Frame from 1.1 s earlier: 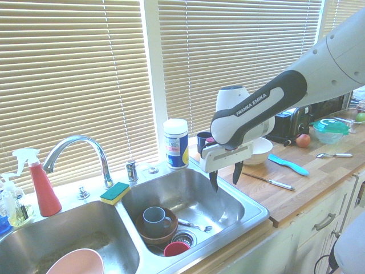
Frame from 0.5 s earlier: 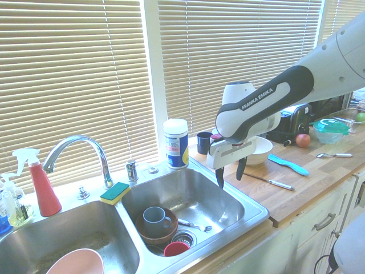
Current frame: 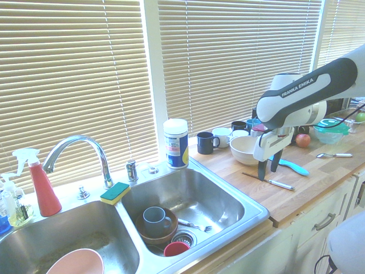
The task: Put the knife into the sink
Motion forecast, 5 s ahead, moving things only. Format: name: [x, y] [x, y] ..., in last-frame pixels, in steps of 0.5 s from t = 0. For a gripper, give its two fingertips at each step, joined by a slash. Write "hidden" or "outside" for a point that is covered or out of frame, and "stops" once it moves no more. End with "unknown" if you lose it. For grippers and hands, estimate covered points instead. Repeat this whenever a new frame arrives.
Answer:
silver-handled knife: [269, 182] [269, 182] [269, 182] [269, 181] [269, 181] [269, 181] [261, 180] [231, 176] [188, 195] [178, 205] [180, 216]
Franka two-finger gripper: [261, 181]/[273, 172] [281, 182]/[291, 173] [282, 189]/[292, 180] [281, 192]/[290, 183] [280, 190]/[287, 184] [279, 189]/[284, 185] [269, 187]/[273, 185] [237, 184]/[240, 182] [192, 203]/[196, 201] [180, 214]/[185, 212] [182, 225]/[186, 223]

